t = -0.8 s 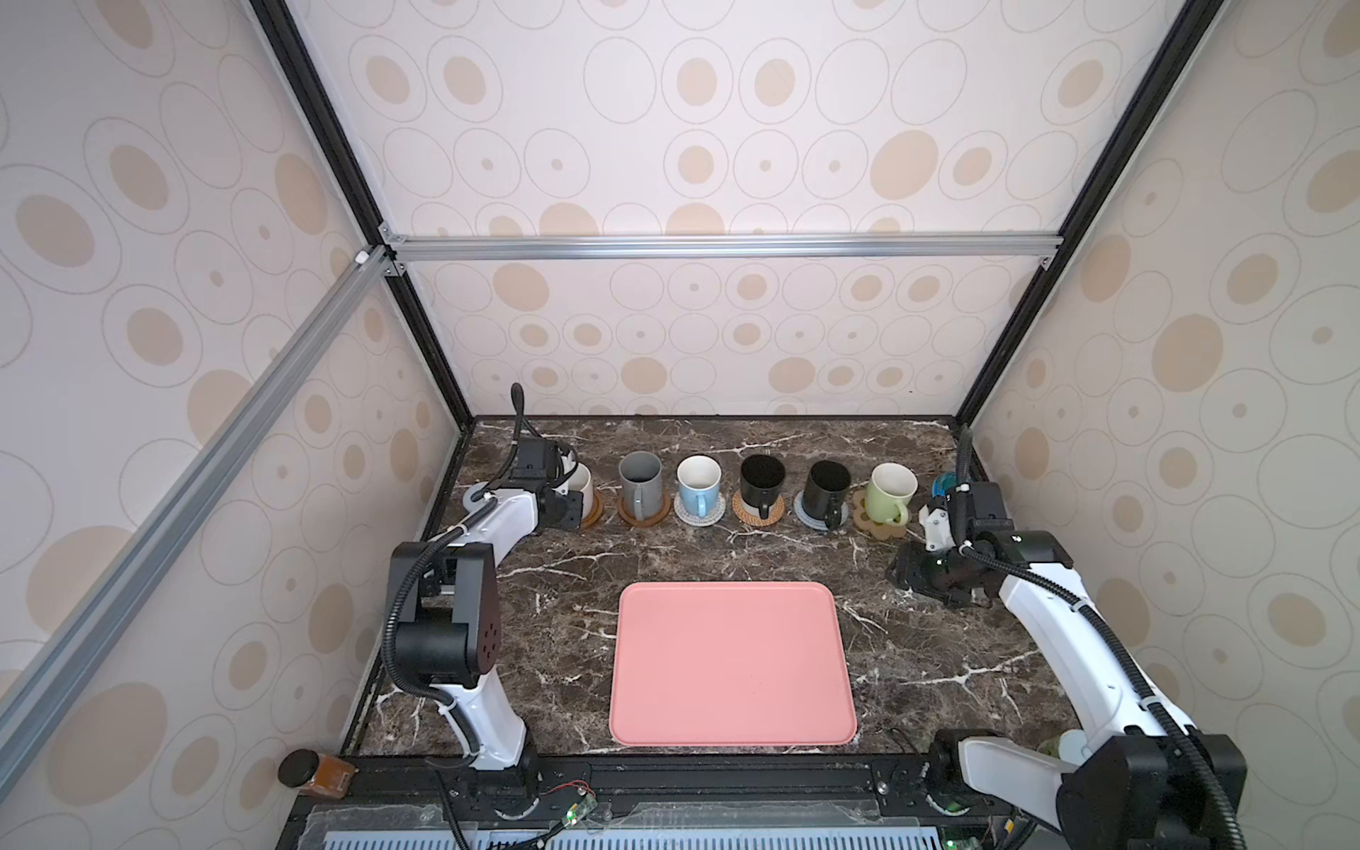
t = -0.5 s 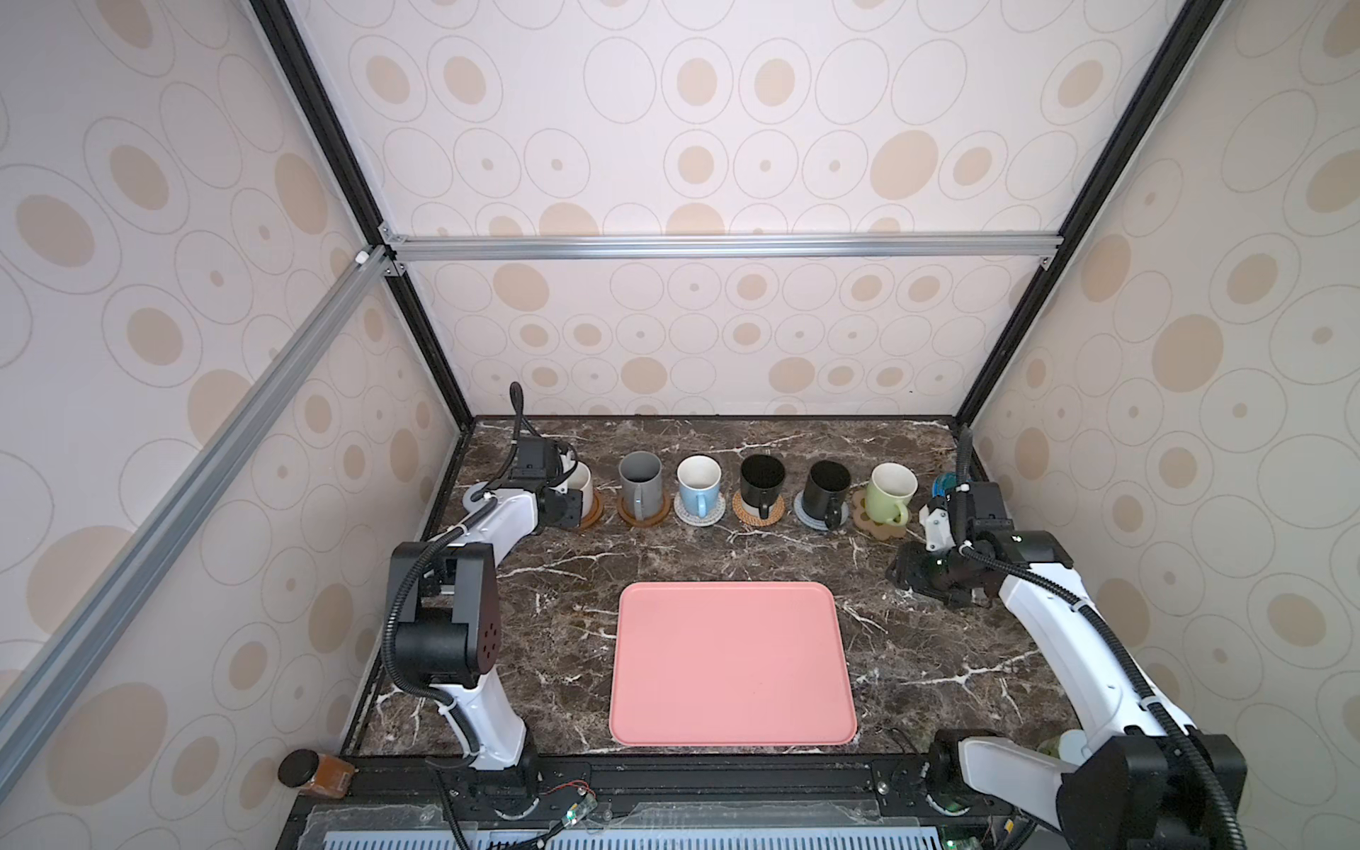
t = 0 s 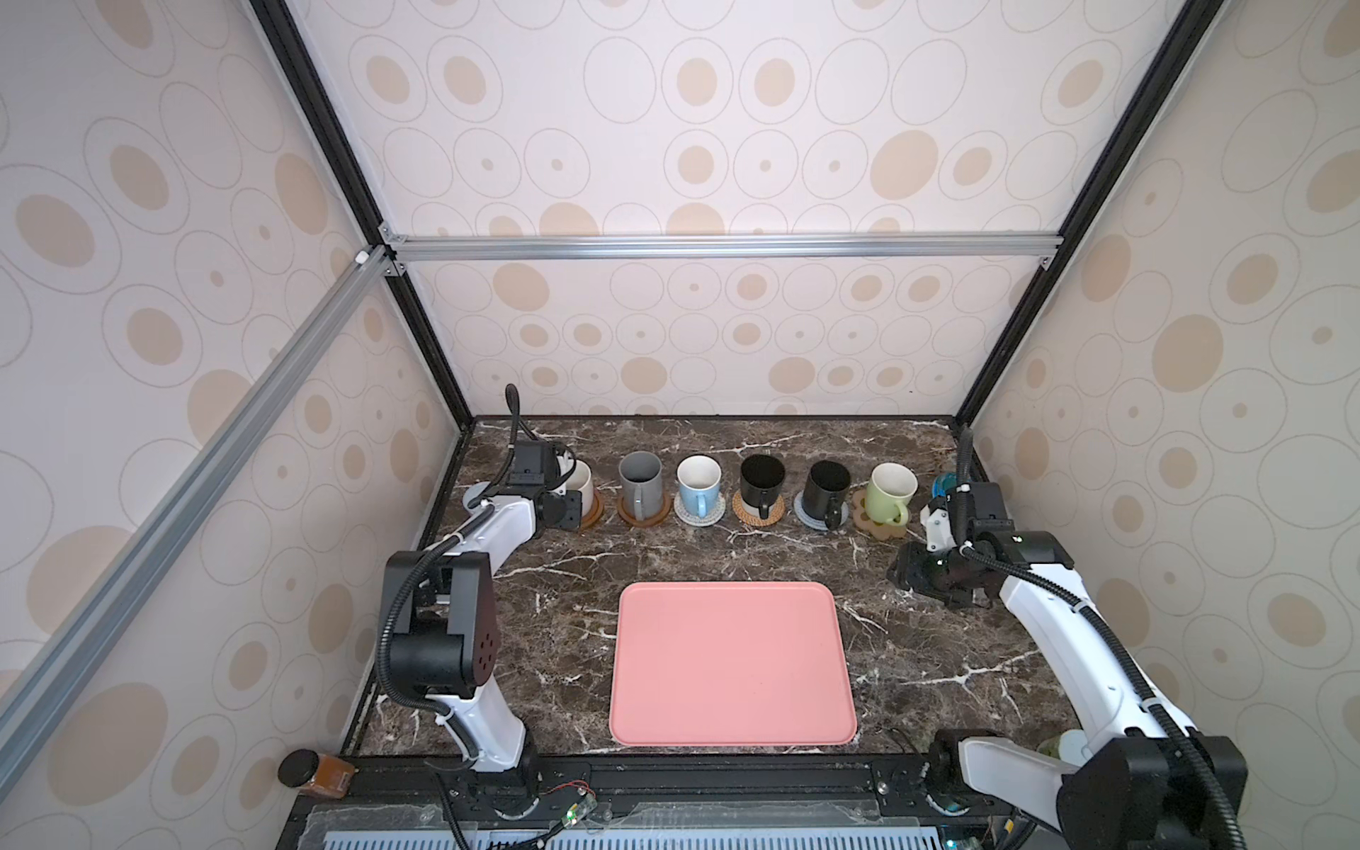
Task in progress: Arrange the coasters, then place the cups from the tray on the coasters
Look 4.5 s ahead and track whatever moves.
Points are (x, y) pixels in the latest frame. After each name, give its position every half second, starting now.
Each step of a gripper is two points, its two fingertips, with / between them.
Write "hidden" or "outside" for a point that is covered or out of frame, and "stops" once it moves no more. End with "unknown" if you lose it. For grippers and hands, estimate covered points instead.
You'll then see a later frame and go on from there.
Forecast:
robot's left gripper: (555, 509)/(577, 510) (540, 508)/(577, 507) (514, 560)/(569, 553) (496, 569)/(552, 558) (505, 539)/(561, 532) (513, 527)/(568, 524) stops
robot's right gripper: (889, 572)/(916, 581) (892, 561)/(920, 569) (886, 565)/(938, 578) (896, 559)/(948, 574) (900, 532)/(952, 548) (880, 533)/(931, 541) (872, 528)/(923, 533) stops

